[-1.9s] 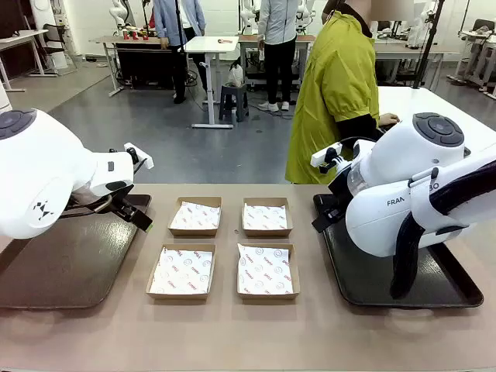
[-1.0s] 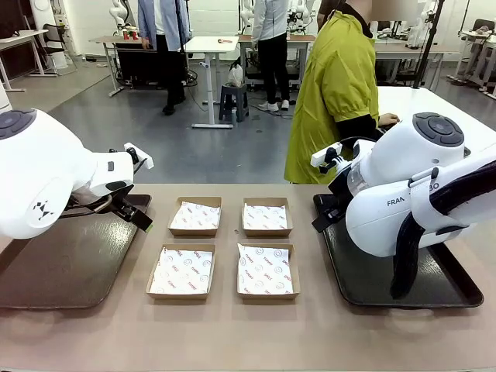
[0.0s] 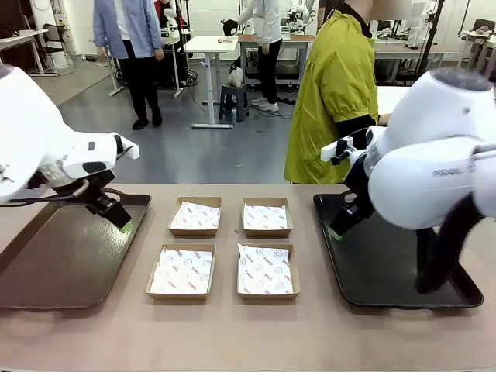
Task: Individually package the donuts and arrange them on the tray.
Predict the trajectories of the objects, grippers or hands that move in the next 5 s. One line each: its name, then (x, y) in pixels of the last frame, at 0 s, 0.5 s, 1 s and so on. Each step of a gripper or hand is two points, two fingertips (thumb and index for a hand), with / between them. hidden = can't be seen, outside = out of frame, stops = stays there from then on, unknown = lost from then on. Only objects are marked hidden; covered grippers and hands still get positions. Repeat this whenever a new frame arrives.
small black serving tray: hidden (403, 126) (403, 121) (397, 124) (375, 128) (320, 129) (267, 133) (241, 141) (235, 147) (229, 154) (227, 156)
chocolate donut: hidden (391, 124) (389, 112) (387, 110) (369, 115) (323, 118) (284, 123) (266, 131) (260, 136) (251, 139) (249, 141)
red glazed donut: hidden hidden (393, 119) (380, 119) (349, 121) (295, 119) (253, 119) (234, 125) (223, 129) (211, 138) (208, 140)
purple sprinkled donut: hidden hidden hidden (409, 127) (373, 131) (309, 131) (249, 132) (216, 137) (208, 144) (203, 156) (202, 158)
yellow sprinkled donut: hidden hidden (417, 114) hidden (388, 126) (337, 129) (281, 135) (249, 144) (248, 151) (247, 157) (246, 159)
hand on the left: outside outside (404, 126)/(403, 136) (389, 124)/(383, 133) (341, 125)/(336, 133) (278, 122)/(273, 129) (229, 119)/(223, 124) (207, 122)/(200, 126) (191, 127)/(184, 131) (176, 139)/(170, 146) (173, 142)/(166, 149)
hand on the right: (390, 121)/(397, 120) (387, 119)/(396, 119) (383, 106)/(393, 107) (392, 104)/(402, 106) (388, 113)/(397, 115) (347, 119)/(356, 121) (309, 127)/(318, 133) (289, 139)/(299, 147) (290, 140)/(298, 150) (283, 143)/(294, 151) (280, 144)/(292, 152)
robot's left gripper: (128, 229)/(102, 211) (93, 243)/(66, 221) (88, 247)/(61, 225) (94, 206)/(76, 214) (30, 142)/(38, 180) outside outside outside stops
robot's right gripper: (361, 216)/(334, 235) (401, 235)/(373, 257) (402, 237)/(374, 260) (397, 219)/(377, 212) (458, 201)/(470, 166) outside outside stops

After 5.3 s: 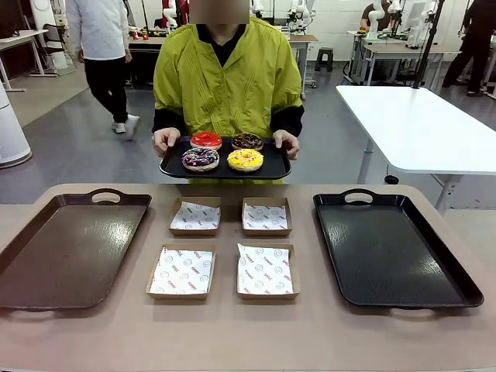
small black serving tray: (226, 157) (232, 154) (237, 150) (243, 146) stops
chocolate donut: (247, 143) (252, 140) (257, 137) (262, 134) (261, 133) stops
red glazed donut: (206, 141) (212, 138) (219, 135) (225, 132) stops
purple sprinkled donut: (201, 159) (207, 155) (213, 151) (219, 146) (220, 145) stops
yellow sprinkled donut: (245, 160) (250, 156) (255, 152) (260, 149) (259, 147) stops
hand on the left: (171, 143)/(164, 150) (179, 141)/(173, 147) (187, 138)/(181, 144) (195, 136)/(189, 140) (194, 135)/(189, 139) (193, 134)/(188, 139) (192, 133)/(188, 138) (193, 133)/(188, 139) stops
hand on the right: (278, 145)/(291, 153) (283, 143)/(294, 150) (287, 141)/(297, 147) (291, 139)/(300, 144) (292, 139)/(300, 144) (293, 139)/(299, 144) (294, 139)/(299, 143) (294, 139)/(299, 143) outside outside outside
robot's right gripper: outside outside (435, 146)/(412, 112) (360, 178)/(324, 164) (339, 202)/(302, 195) (340, 198)/(303, 191) (339, 198)/(302, 191) (313, 194)/(281, 191) (302, 198)/(271, 196) (306, 207)/(274, 205) (303, 218)/(273, 217)

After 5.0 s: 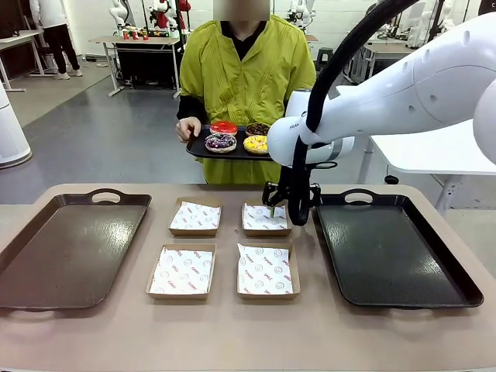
paper-lined cardboard box: (267, 216) (267, 216) (268, 216) (269, 217) (267, 206) (267, 171) stops
chocolate donut: (259, 131) (258, 131) (257, 130) (257, 129) (257, 129) (257, 129) (254, 121) (251, 112) (252, 120) (258, 151) (262, 170)
hand on the left: (196, 134)/(189, 139) (196, 134)/(189, 139) (195, 133)/(188, 139) (192, 133)/(185, 138) (194, 130)/(190, 133) (206, 119)/(216, 109) (219, 115)/(234, 108) (231, 111)/(251, 107) (239, 119)/(262, 115) (241, 145)/(262, 135) (228, 157)/(244, 148)
robot's right gripper: (303, 218)/(273, 217) (299, 219)/(278, 218) (291, 220)/(286, 220) (289, 220)/(288, 220) (291, 203)/(290, 203) (292, 169)/(291, 169) stops

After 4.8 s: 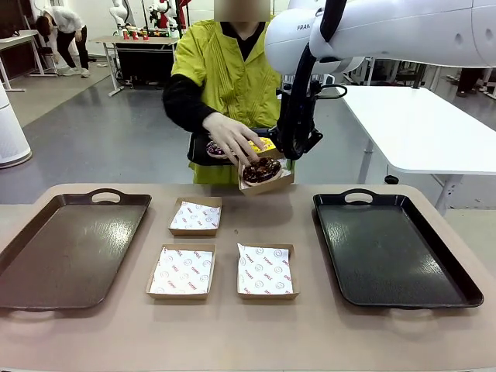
paper-lined cardboard box: (266, 172) (268, 171) (270, 170) (313, 180) (356, 190) (371, 195) (371, 195) (370, 196) (368, 197) (361, 197) (355, 199)
small black serving tray: (243, 146) (234, 150) (225, 154) (232, 151) (238, 148) (246, 145) (248, 144) stops
chocolate donut: (261, 170) (263, 169) (265, 168) (306, 179) (348, 189) (363, 195) (363, 195) (361, 196) (359, 197) (353, 198) (349, 200)
red glazed donut: hidden hidden (205, 140) (211, 137) (217, 134) (226, 131) (228, 130) stops
purple sprinkled donut: (220, 150) (211, 153) (202, 156) (209, 152) (216, 149) (224, 145) (227, 143) stops
yellow sprinkled donut: (260, 146) (252, 150) (243, 154) (250, 151) (256, 148) (263, 145) (266, 144) stops
hand on the left: (242, 160)/(263, 147) (207, 153)/(215, 149) (172, 146)/(167, 150) (179, 143)/(173, 148) (186, 140)/(180, 145) (194, 136)/(189, 142) (197, 134)/(192, 140) stops
hand on the right: outside outside (275, 142)/(281, 149) (283, 141)/(289, 148) (291, 141)/(296, 146) (298, 139)/(304, 145) (301, 138)/(306, 144) stops
robot's left gripper: outside outside outside (33, 139)/(20, 179) (124, 146)/(94, 169) (170, 187)/(136, 195) (183, 196)/(151, 198) (182, 196)/(151, 198) (182, 200)/(150, 201) (185, 212)/(154, 213) (184, 209)/(154, 211)
robot's right gripper: (291, 168)/(290, 168) (291, 168)/(290, 168) (296, 166)/(295, 166) (364, 166)/(363, 166) (401, 191)/(400, 191) (396, 195)/(395, 195) (396, 194)/(395, 194) (396, 194)/(395, 194) (393, 197)/(392, 197) (382, 197)/(381, 197) (377, 199)/(377, 199)

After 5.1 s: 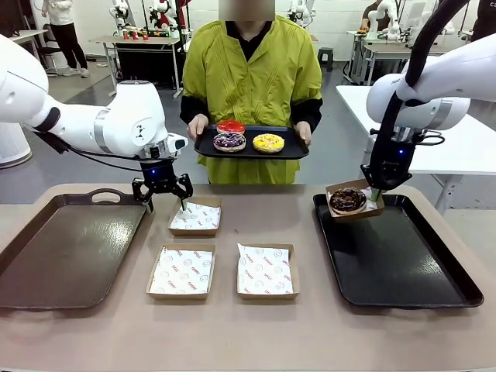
paper-lined cardboard box: (354, 200) (349, 204) (348, 207) (348, 210) stops
paper-lined cardboard box: (196, 216) (196, 216) (196, 216) (196, 215) (195, 215) (196, 186) (195, 170) stops
small black serving tray: (251, 143) (250, 143) (249, 143) (249, 143) (249, 143) (249, 143) (249, 144) (248, 144) (247, 144) (245, 145) (242, 147)
chocolate donut: (348, 201) (342, 205) (341, 208) (342, 210) stops
red glazed donut: (231, 128) (230, 129) (230, 128) (230, 127) (230, 126) (230, 126) (230, 128) (223, 110) (217, 128) (201, 161) (199, 170)
purple sprinkled donut: (229, 142) (228, 142) (228, 142) (227, 141) (227, 141) (227, 141) (228, 144) (227, 144) (227, 144) (225, 145) (220, 147)
yellow sprinkled donut: (268, 143) (267, 143) (267, 143) (267, 143) (267, 143) (267, 143) (267, 145) (265, 145) (265, 146) (263, 146) (259, 148)
hand on the left: (198, 132)/(194, 138) (198, 132)/(194, 138) (199, 131)/(194, 136) (200, 130)/(194, 135) (201, 129)/(194, 133) (213, 114)/(205, 124) (221, 129)/(237, 130) (215, 114)/(238, 111) (201, 134)/(233, 127) (182, 160)/(220, 156) (182, 136)/(187, 142)
hand on the right: (303, 136)/(308, 143) (302, 136)/(307, 143) (302, 137)/(307, 144) (302, 138)/(307, 144) (302, 139)/(308, 145) (302, 139)/(308, 145) (302, 140)/(308, 146) (301, 141)/(306, 146) (300, 141)/(305, 146) (298, 141)/(303, 146) (295, 144)/(300, 149)
robot's left gripper: (184, 210)/(153, 211) (184, 212)/(156, 214) (179, 215)/(162, 216) (172, 216)/(170, 216) (172, 213)/(172, 213) (174, 184)/(173, 184) (171, 162)/(171, 162) stops
robot's right gripper: (376, 200)/(375, 200) (373, 205)/(365, 204) (382, 206)/(356, 202) (385, 204)/(356, 200) (386, 201)/(355, 194) (429, 211)/(404, 188) (483, 215)/(480, 183) (489, 217)/outside stops

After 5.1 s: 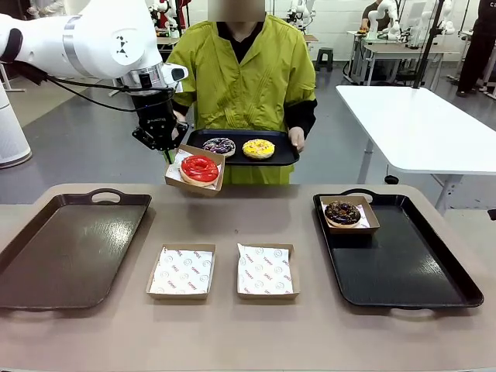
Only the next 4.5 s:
paper-lined cardboard box: (195, 170) (195, 170) (195, 170) (152, 172) (103, 177) (89, 186) (88, 188) (87, 192) (87, 199) (93, 203)
small black serving tray: (241, 147) (236, 151) (232, 155) (236, 152) (241, 149) (244, 148) stops
red glazed donut: (199, 170) (199, 171) (198, 171) (158, 173) (111, 181) (97, 191) (95, 192) (95, 196) (95, 202) (100, 206)
purple sprinkled donut: (219, 147) (215, 151) (210, 155) (213, 153) (219, 150) (221, 148) stops
yellow sprinkled donut: (258, 149) (254, 152) (250, 156) (253, 153) (259, 150) (262, 149) stops
hand on the left: (184, 129)/(179, 136) (183, 136)/(177, 143) (182, 143)/(176, 150) (184, 145)/(177, 149) (190, 143)/(184, 147) (193, 142)/(187, 146) stops
hand on the right: (295, 144)/(299, 150) (290, 147)/(296, 152) (286, 150)/(292, 154) (290, 147)/(296, 152) (296, 145)/(302, 150) (298, 144)/(304, 150) stops
robot's left gripper: (171, 162)/(171, 162) (171, 162)/(171, 162) (171, 163)/(171, 163) (124, 157)/(123, 157) (73, 170)/(73, 170) (63, 179)/(63, 179) (64, 179)/(64, 179) (66, 184)/(65, 184) (64, 190)/(64, 190) (71, 195)/(70, 195)
robot's right gripper: (492, 216)/outside (492, 216)/outside (491, 215)/outside (446, 193)/(438, 164) (380, 209)/(355, 191) (345, 229)/(318, 217) (349, 228)/(321, 215) (347, 229)/(316, 218) (330, 239)/(293, 236) (324, 256)/(287, 254)

